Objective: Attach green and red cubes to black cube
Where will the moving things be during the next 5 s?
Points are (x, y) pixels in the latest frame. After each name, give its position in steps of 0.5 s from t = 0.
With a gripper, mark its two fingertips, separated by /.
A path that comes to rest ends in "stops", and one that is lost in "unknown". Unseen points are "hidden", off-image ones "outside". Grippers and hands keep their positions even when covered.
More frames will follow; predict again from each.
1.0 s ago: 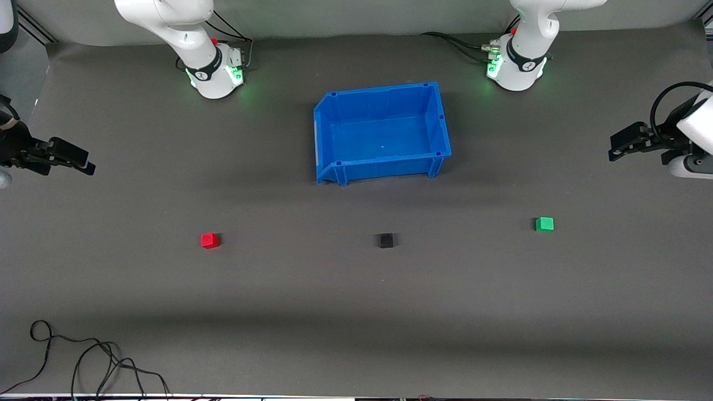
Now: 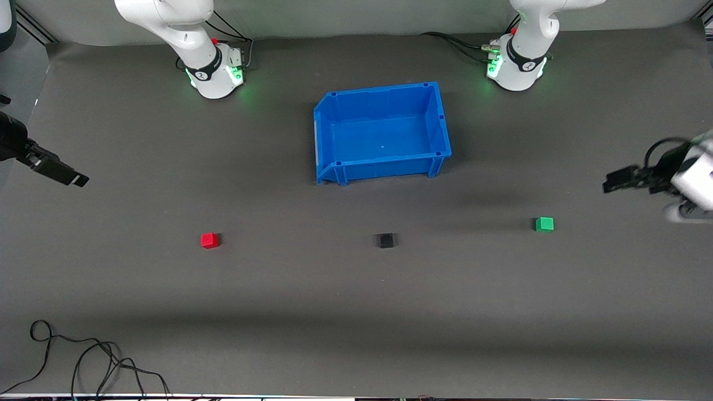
red cube: (209, 241) (209, 241) (209, 241) (209, 241) (209, 241) (209, 241) (209, 241) (217, 243) (241, 250) (293, 254) (335, 247)
green cube: (545, 224) (545, 224) (545, 224) (545, 224) (545, 224) (545, 225) (537, 229) (505, 233) (463, 238) (427, 239) (411, 242)
robot's left gripper: (603, 190)/(645, 191) (560, 219)/(593, 223) (538, 220)/(564, 225) (534, 225)/(557, 229) (536, 228)/(554, 231) (537, 229)/(549, 231) (532, 237)/(544, 237) (503, 240)/(513, 234) (466, 248)/(471, 237) (427, 245)/(426, 234) (410, 248)/(407, 237)
robot's right gripper: (57, 161)/(85, 182) (81, 154)/(82, 192) (117, 170)/(116, 209) (160, 202)/(161, 234) (192, 216)/(193, 244) (202, 222)/(202, 249) (210, 226)/(210, 252) (210, 233)/(210, 248) (222, 246)/(222, 258) (296, 250)/(296, 263) (339, 243)/(341, 255)

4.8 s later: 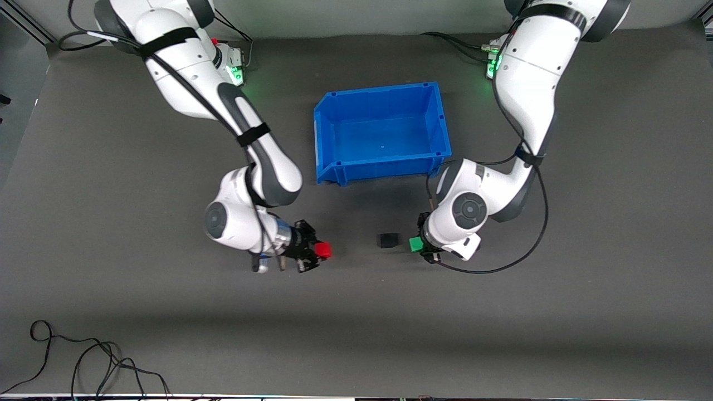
red cube: (322, 250) (350, 244) (368, 239) stops
green cube: (417, 244) (404, 239) (398, 237) stops
robot's left gripper: (419, 250)/(417, 239) (403, 244)/(400, 233) (402, 244)/(400, 233) (400, 244)/(398, 232) (404, 255)/(403, 225) (434, 252)/(448, 222) (508, 227)/(538, 209) (557, 203)/(594, 192) (590, 188)/(631, 183) (601, 183)/(646, 178) (599, 185)/(643, 180)
robot's right gripper: (323, 246)/(324, 259) (356, 239)/(358, 251) (366, 238)/(368, 249) (370, 235)/(373, 250) (349, 241)/(354, 269) (269, 237)/(282, 267) (178, 216)/(201, 243) (92, 190)/(124, 208) (51, 188)/(90, 194) (45, 192)/(88, 192) (44, 190)/(87, 189)

